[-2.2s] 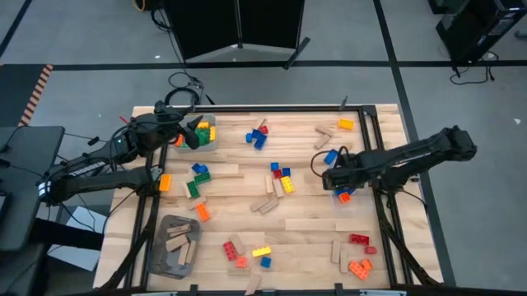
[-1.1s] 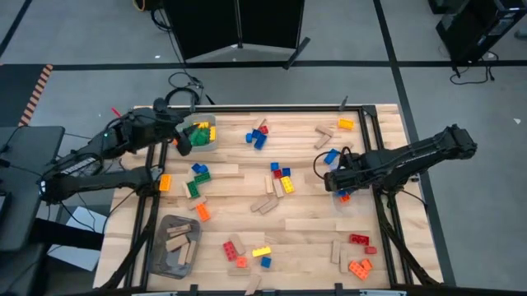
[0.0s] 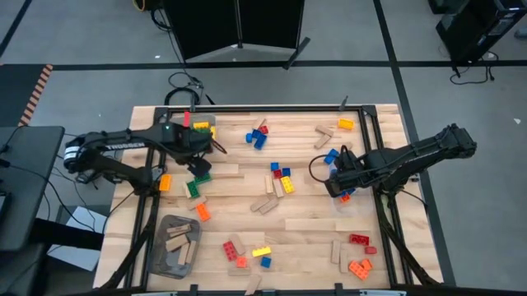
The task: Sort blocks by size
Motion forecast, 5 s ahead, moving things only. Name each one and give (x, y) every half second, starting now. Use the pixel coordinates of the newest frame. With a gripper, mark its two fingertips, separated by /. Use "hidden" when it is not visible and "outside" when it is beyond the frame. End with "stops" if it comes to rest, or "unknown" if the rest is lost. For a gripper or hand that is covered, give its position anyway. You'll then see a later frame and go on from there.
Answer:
small blue brick: hidden hidden hidden hidden hidden (203, 169) (215, 168) (221, 167) hidden hidden (291, 160)
robot's left gripper: (186, 158)/(196, 166) (185, 158)/(197, 164) (168, 166)/(182, 173) (183, 164)/(196, 170) (191, 162)/(205, 165) (191, 163)/(205, 167) (212, 159)/(225, 163) (217, 162)/(229, 167) (218, 166)/(226, 170) (237, 168)/(241, 170) (281, 159)/(284, 161)
robot's right gripper: (338, 183)/(349, 178) (338, 183)/(348, 176) (338, 183)/(347, 177) (335, 184)/(345, 177) (333, 184)/(342, 178) (333, 184)/(342, 178) (333, 182)/(341, 176) (332, 182)/(341, 176) (331, 183)/(340, 177) (332, 182)/(341, 175) (326, 184)/(333, 175)

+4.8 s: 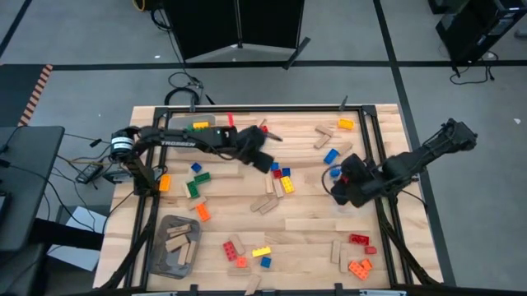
small blue brick: hidden (292, 161) (292, 161) (292, 156) (293, 153) (292, 153) (292, 153) (293, 155) (312, 164) (338, 193) (339, 200)
robot's left gripper: (261, 160)/(265, 162) (294, 161)/(296, 162) (295, 163)/(295, 164) (295, 158)/(295, 159) (296, 155)/(296, 156) (294, 154)/(294, 155) (294, 154)/(295, 155) (294, 149)/(294, 151) (282, 123)/(282, 124) (265, 125)/(269, 130) (259, 133)/(262, 140)
robot's right gripper: (334, 183)/(342, 176) (312, 189)/(315, 177) (296, 171)/(302, 157) (289, 166)/(295, 151) (286, 161)/(292, 147) (284, 156)/(290, 144) (284, 155)/(289, 146) (286, 158)/(291, 149) (306, 160)/(312, 153) (336, 184)/(344, 183) (335, 194)/(344, 194)

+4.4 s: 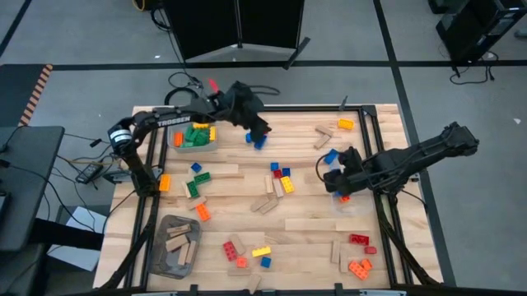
small blue brick: (338, 192) (339, 198) (340, 205) stops
robot's left gripper: (268, 124)/(271, 130) (261, 131)/(264, 137) (258, 147)/(261, 155) (259, 181)/(263, 188) (250, 215)/(254, 225) (249, 233)/(252, 243) (255, 245)/(257, 254) (258, 247)/(260, 256) (258, 245)/(259, 255) (260, 243)/(261, 253) (262, 240)/(264, 245)
robot's right gripper: (333, 178)/(341, 176) (334, 194)/(342, 194) (335, 194)/(348, 193) (338, 189)/(347, 185) (338, 192)/(346, 185) stops

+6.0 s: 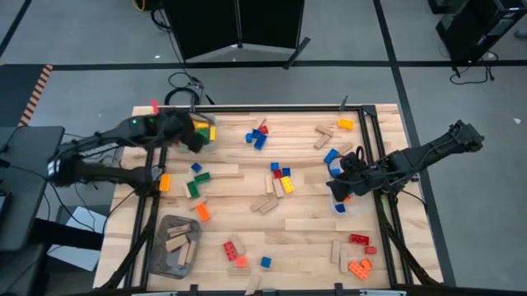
robot's left gripper: (188, 129)/(192, 131) (182, 132)/(187, 132) (179, 126)/(192, 130) (182, 106)/(196, 112) (181, 109)/(194, 115) (181, 108)/(195, 115) (182, 107)/(195, 114) (182, 108)/(195, 114) (182, 108)/(195, 114) (183, 106)/(197, 112) (211, 119)/(222, 130)
robot's right gripper: (326, 184)/(334, 178) (320, 171)/(329, 167) (316, 165)/(323, 163) (293, 149)/(300, 142) (276, 152)/(282, 140) (289, 173)/(290, 159) (292, 180)/(291, 167) (286, 179)/(286, 169) (302, 173)/(304, 167) (328, 162)/(335, 160) (341, 183)/(354, 180)

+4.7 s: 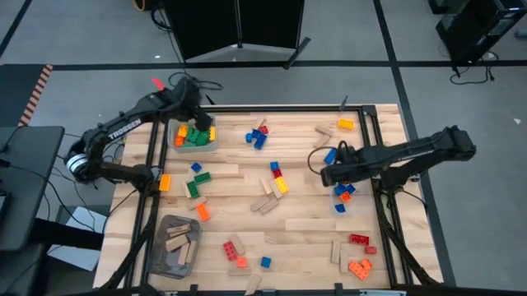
robot's left gripper: (192, 110)/(205, 118) (216, 126)/(227, 136) (221, 134)/(234, 142) (247, 123)/(259, 130) (254, 111)/(266, 116) (253, 117)/(264, 123) (254, 125)/(260, 128) (250, 130)/(254, 132) (256, 132)/(260, 136) (225, 136)/(229, 140) (194, 186)/(199, 188)
robot's right gripper: (337, 177)/(345, 176) (347, 183)/(364, 177) (350, 177)/(364, 171) (346, 176)/(360, 170) (346, 175)/(360, 171) (346, 175)/(360, 171) (346, 173)/(360, 170) (344, 174)/(358, 171) (344, 175)/(357, 171) (341, 178)/(353, 171) (336, 181)/(347, 172)

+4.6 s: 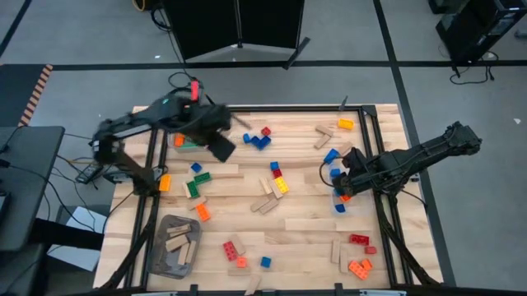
robot's left gripper: (215, 141)/(220, 145) (193, 199)/(199, 200) (167, 244)/(173, 247) (167, 257)/(172, 262) (166, 257)/(172, 262) (165, 256)/(173, 263) (167, 252)/(174, 260) (184, 244)/(188, 254) (215, 243)/(215, 253) (219, 247)/(219, 257) (225, 249)/(225, 258)
robot's right gripper: (341, 178)/(352, 171) (336, 181)/(346, 173) (335, 182)/(344, 172) (332, 181)/(341, 172) (332, 181)/(340, 172) stops

